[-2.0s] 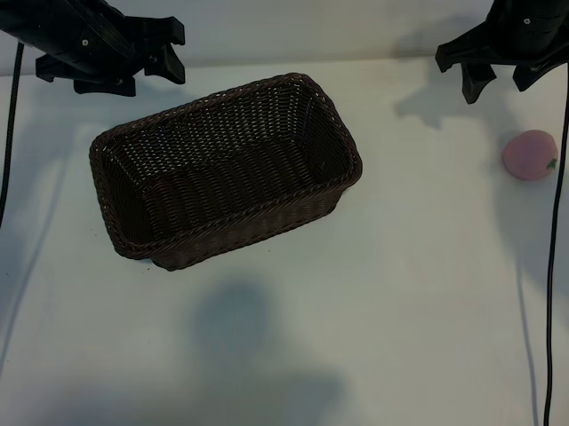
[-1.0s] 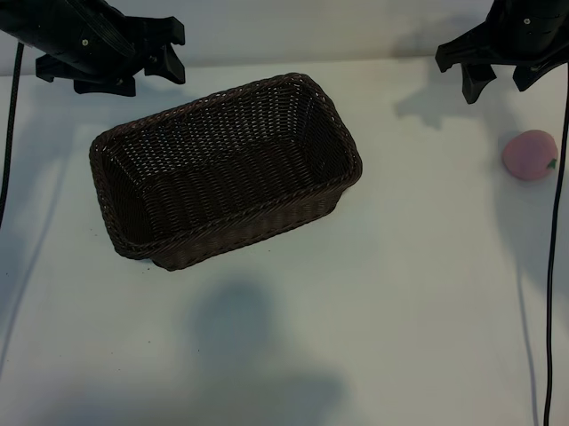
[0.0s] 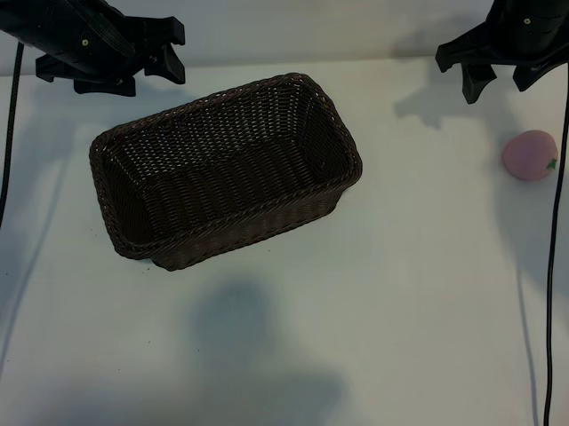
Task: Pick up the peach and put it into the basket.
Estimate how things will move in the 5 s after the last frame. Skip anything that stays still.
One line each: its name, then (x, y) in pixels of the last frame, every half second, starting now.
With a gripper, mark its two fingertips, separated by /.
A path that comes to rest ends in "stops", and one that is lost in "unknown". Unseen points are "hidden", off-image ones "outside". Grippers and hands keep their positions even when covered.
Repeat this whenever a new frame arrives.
dark brown wicker basket: (226, 170) (226, 170) (226, 170) (226, 170) (226, 170) (226, 170) (238, 171) (253, 175) (246, 118) (265, 121) (292, 158)
robot's left gripper: (141, 85)/(182, 75) (141, 83)/(182, 73) (141, 78)/(182, 68) (67, 130)/(115, 120) (80, 199)/(124, 185) (117, 209)/(156, 194) (138, 209)/(147, 206) (154, 203)/(160, 200) (144, 149)/(149, 146) (171, 129)/(178, 128) (201, 173)/(207, 172)

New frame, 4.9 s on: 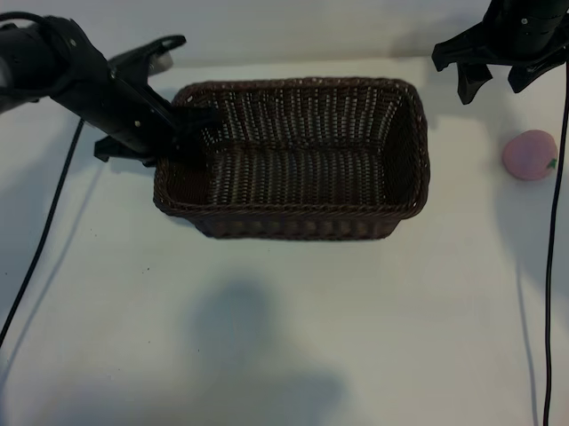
pink peach: (530, 155) (530, 155) (530, 155) (530, 155) (530, 155) (530, 155) (530, 156) (531, 158) (539, 111) (485, 97) (407, 125)
robot's left gripper: (200, 165)/(206, 164) (201, 172)/(207, 171) (188, 172)/(224, 163) (152, 127)/(196, 121) (112, 84)/(160, 79) stops
robot's right gripper: (465, 99)/(508, 89) (465, 99)/(509, 89) (465, 99)/(508, 89) (462, 98)/(506, 90) (484, 92)/(529, 88) (514, 125)/(556, 125) (502, 146)/(540, 147) (516, 157)/(519, 158) (542, 107)/(545, 108) (498, 80)/(501, 80) (362, 101)/(365, 101)

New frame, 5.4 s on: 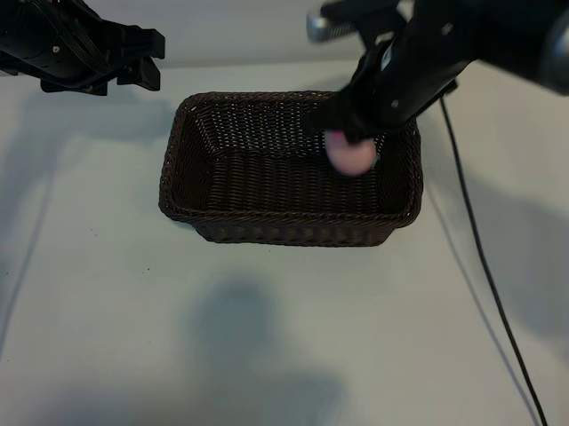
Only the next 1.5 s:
pink peach: (350, 149) (351, 179) (342, 187) (333, 196)
robot's right gripper: (348, 134)/(351, 133) (338, 170)/(360, 162) (376, 107)/(413, 97) (477, 90)/(516, 85)

